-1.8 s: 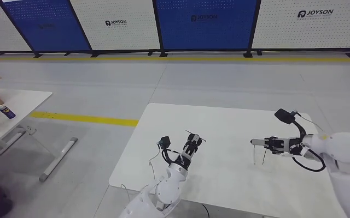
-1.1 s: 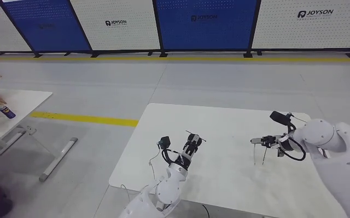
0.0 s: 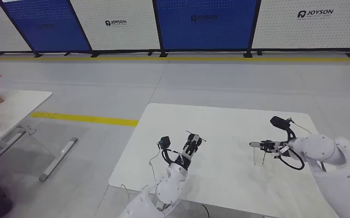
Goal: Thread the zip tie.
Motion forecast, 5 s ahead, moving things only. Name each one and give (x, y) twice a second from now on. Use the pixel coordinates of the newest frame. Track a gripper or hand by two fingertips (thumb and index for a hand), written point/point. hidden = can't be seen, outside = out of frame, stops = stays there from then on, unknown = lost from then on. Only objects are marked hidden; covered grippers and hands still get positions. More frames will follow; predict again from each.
black zip tie: (265, 155) (265, 155) (265, 155) (265, 155) (265, 155) (265, 155) (265, 155) (265, 154) (273, 146) (267, 146) (253, 145)
robot's right gripper: (250, 144)/(275, 153) (248, 144)/(275, 152) (250, 147)/(271, 153) (257, 151)/(270, 155) (261, 154)/(271, 157) (261, 155)/(269, 158) (260, 155)/(268, 158) (263, 156)/(264, 156) (271, 147)/(271, 147) (271, 147)/(271, 147) (241, 144)/(241, 144)

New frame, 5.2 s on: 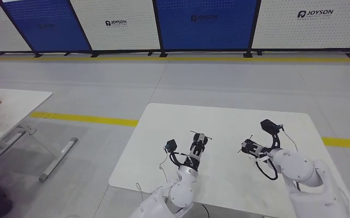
black zip tie: (201, 135) (202, 136) (207, 138) stops
black zip tie: (245, 144) (243, 136) (241, 137) (238, 135) (232, 134) (228, 133) stops
robot's left gripper: (203, 133)/(203, 133) (204, 134)/(204, 134) (209, 137)/(209, 137) stops
robot's right gripper: (241, 144)/(242, 144) (239, 135)/(239, 135) (237, 136)/(237, 136) (233, 133)/(233, 133) (228, 132)/(228, 132) (225, 132)/(225, 132) stops

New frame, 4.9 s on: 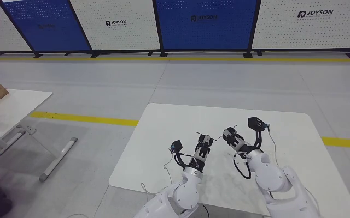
black zip tie: (227, 132) (227, 132) (227, 133) (225, 132) (224, 132) (223, 132) (221, 132) (224, 132) (222, 132) stops

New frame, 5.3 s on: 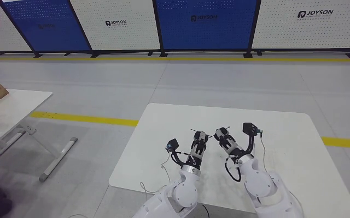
black zip tie: (219, 132) (226, 132) (227, 133) (225, 133) (223, 134) (223, 133) (223, 134) stops
human hand: outside (58, 106)/(60, 112) (89, 80)/(90, 86) (72, 52)/(74, 56) (48, 36)/(51, 39) outside outside outside outside outside outside
robot's right gripper: (216, 130)/(216, 130) (222, 129)/(222, 129) (224, 130)/(224, 130) (222, 131)/(222, 131) (220, 130)/(220, 130) (221, 130)/(221, 130) (219, 131)/(220, 131) (217, 131)/(218, 131) (214, 131)/(214, 131) (218, 131)/(218, 131) (216, 131)/(217, 132)

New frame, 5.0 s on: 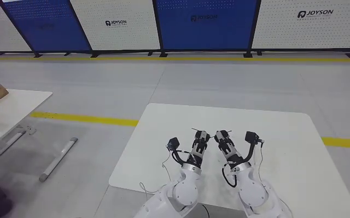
robot's left gripper: (204, 130)/(204, 130) (204, 130)/(204, 130) (204, 130)/(204, 130) (205, 131)/(206, 130) (204, 131)/(204, 130) (199, 135)/(209, 129) (205, 131)/(205, 130) (204, 130)/(205, 130) (200, 136)/(211, 129) (206, 132)/(206, 131) (207, 131)/(207, 131)

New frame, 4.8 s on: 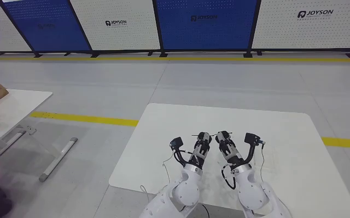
robot's left gripper: (207, 132)/(207, 132) (203, 134)/(211, 129) (206, 131)/(209, 130) (209, 131)/(209, 131) (210, 132)/(210, 132) (209, 132)/(209, 132) (209, 131)/(209, 131) (211, 132)/(211, 132) (208, 132)/(211, 130) (200, 134)/(211, 128) (207, 130)/(207, 130)
robot's right gripper: (218, 132)/(218, 132) (217, 132)/(217, 132) (218, 131)/(218, 131) (217, 131)/(217, 131) (217, 132)/(218, 132) (215, 131)/(226, 135) (220, 131)/(222, 132) (220, 132)/(220, 132) (221, 132)/(221, 132) (225, 131)/(225, 131) (224, 131)/(224, 131)

